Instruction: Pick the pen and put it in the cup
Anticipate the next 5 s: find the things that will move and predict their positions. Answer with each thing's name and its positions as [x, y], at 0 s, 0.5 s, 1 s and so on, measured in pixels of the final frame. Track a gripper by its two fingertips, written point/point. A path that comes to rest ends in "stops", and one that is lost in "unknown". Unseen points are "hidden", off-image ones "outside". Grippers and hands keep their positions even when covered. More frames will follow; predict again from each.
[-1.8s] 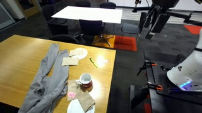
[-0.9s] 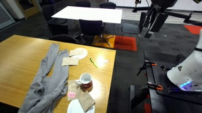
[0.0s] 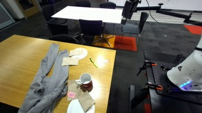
gripper: [128, 19]/[123, 24] [118, 19]/[109, 23] [110, 25]/[101, 28] [105, 34]/[96, 36] [102, 40]/[93, 43] [99, 46]/[90, 50] [99, 52]/[91, 55] [99, 53]/[91, 57] [100, 53]/[92, 56] [99, 53]/[91, 57] [96, 55]/[89, 59]

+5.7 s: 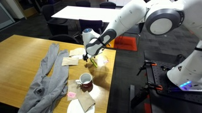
yellow-green pen: [93, 62] [93, 62] [92, 63] [90, 62] [88, 58] [88, 52] [89, 49] [89, 47] [90, 47] [89, 47] [87, 49]
gripper: [94, 58]/[87, 61] [93, 60]/[88, 62] [91, 61]/[89, 61] [88, 60]/[87, 61] [86, 56]/[85, 57] [86, 50]/[85, 52] [86, 47]/[85, 48] [87, 46]/[86, 47] [87, 46]/[87, 47] [88, 46]/[87, 48] [86, 47]/[85, 49]

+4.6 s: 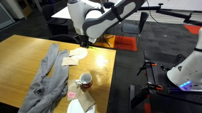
yellow-green pen: [89, 47] [86, 49] [78, 56] [75, 59] [76, 62] [77, 64] [79, 66] [82, 67] [82, 71] [82, 71] [79, 70]
gripper: [88, 46]/[87, 48] [84, 48]/[83, 50] [74, 55]/[74, 56] [72, 59]/[72, 60] [73, 62]/[74, 63] [74, 65]/[76, 66] [76, 67]/[79, 68] [80, 70]/[83, 70] [81, 74]/[84, 74] [80, 74]/[83, 74] [77, 72]/[80, 72]

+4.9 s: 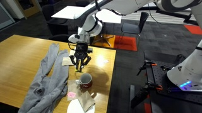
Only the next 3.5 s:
yellow-green pen: [78, 70] [81, 72] [82, 74] [84, 77] [86, 79] [85, 81] stops
gripper: [77, 72]/[80, 72] [79, 73]/[82, 73] [82, 75]/[85, 75] [85, 78]/[88, 78] [84, 78]/[90, 79] [81, 76]/[93, 77] [76, 73]/[90, 75] [76, 68]/[91, 70]

